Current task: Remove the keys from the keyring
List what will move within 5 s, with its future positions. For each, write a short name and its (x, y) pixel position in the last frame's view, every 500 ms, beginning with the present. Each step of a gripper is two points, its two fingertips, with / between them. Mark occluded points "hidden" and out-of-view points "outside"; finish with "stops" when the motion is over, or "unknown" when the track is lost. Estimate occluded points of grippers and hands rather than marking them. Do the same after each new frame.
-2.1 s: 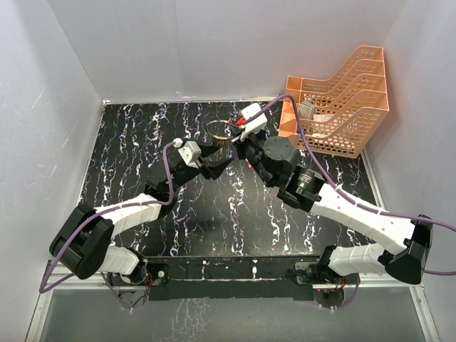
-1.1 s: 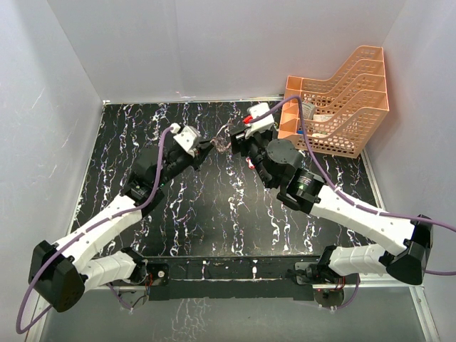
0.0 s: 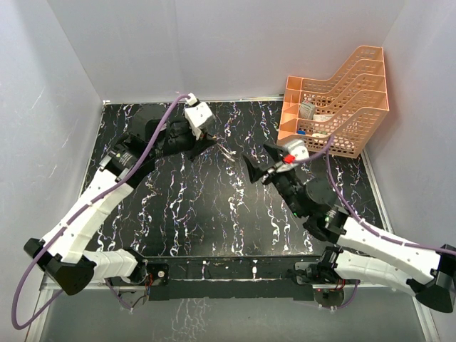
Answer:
large metal keyring: (226, 151) (225, 154) (229, 160) (228, 157) (229, 157) (229, 156) (228, 156) (229, 157) (230, 157) (230, 158) (233, 159)
key with yellow tag: (213, 138) (218, 137) (220, 138) (221, 138) (221, 138) (220, 138) (220, 138) (221, 138) (221, 142) (223, 145) (225, 147)
robot's left gripper: (217, 140)/(218, 141) (222, 139)/(223, 141) (224, 140)/(225, 141) (226, 140)/(226, 141) (225, 140)/(226, 141) (224, 140)/(225, 141) (224, 140)/(225, 141) (225, 140)/(225, 141) (224, 144)/(224, 145) (225, 146)/(226, 147) (227, 148)/(227, 149)
robot's right gripper: (244, 153)/(263, 143) (230, 158)/(245, 147) (227, 148)/(239, 139) (223, 145)/(232, 139) (222, 143)/(228, 138) (221, 142)/(227, 137) (222, 141)/(225, 139) (224, 140)/(226, 138) (228, 138)/(231, 137) (229, 140)/(231, 139) (229, 146)/(231, 144)

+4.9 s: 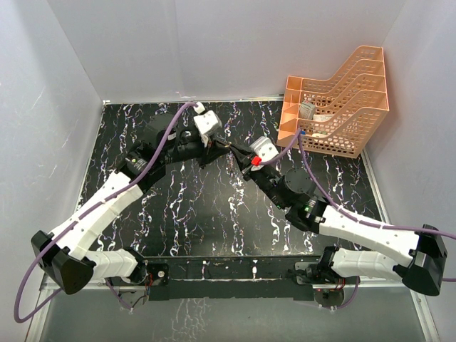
large metal keyring: (232, 161) (245, 147) (242, 148) (240, 144) (237, 138) (233, 129) (235, 127) (232, 129) (229, 131) (229, 139) (229, 147)
key with yellow tag: (226, 147) (217, 147) (202, 160) (197, 169) (204, 169) (207, 167) stops
robot's left gripper: (228, 148)/(229, 149) (219, 149)/(220, 149) (209, 160)/(210, 161) (201, 163)/(201, 163) (205, 168)/(206, 168) (206, 160)/(211, 161) (192, 156)/(211, 157) (180, 149)/(201, 150) (178, 146)/(200, 146) (175, 148)/(197, 147) (174, 148)/(196, 147)
robot's right gripper: (229, 146)/(231, 144) (245, 125)/(248, 123) (231, 131)/(233, 130) (242, 129)/(244, 128) (239, 124)/(241, 124) (234, 116)/(236, 115) (233, 115)/(235, 114) (231, 121)/(233, 120) (230, 120)/(231, 120) (224, 124)/(225, 124) (224, 135)/(226, 135)

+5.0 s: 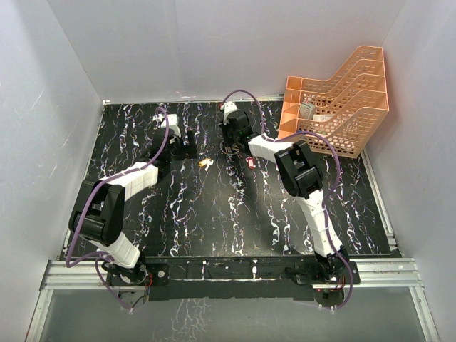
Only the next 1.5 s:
robot's left gripper: (174, 148)/(196, 147) (173, 149)/(195, 148) (168, 150)/(191, 148) (162, 151)/(186, 148)
robot's right gripper: (224, 136)/(226, 135) (217, 132)/(231, 126) (230, 118)/(252, 112) (258, 124)/(286, 122)

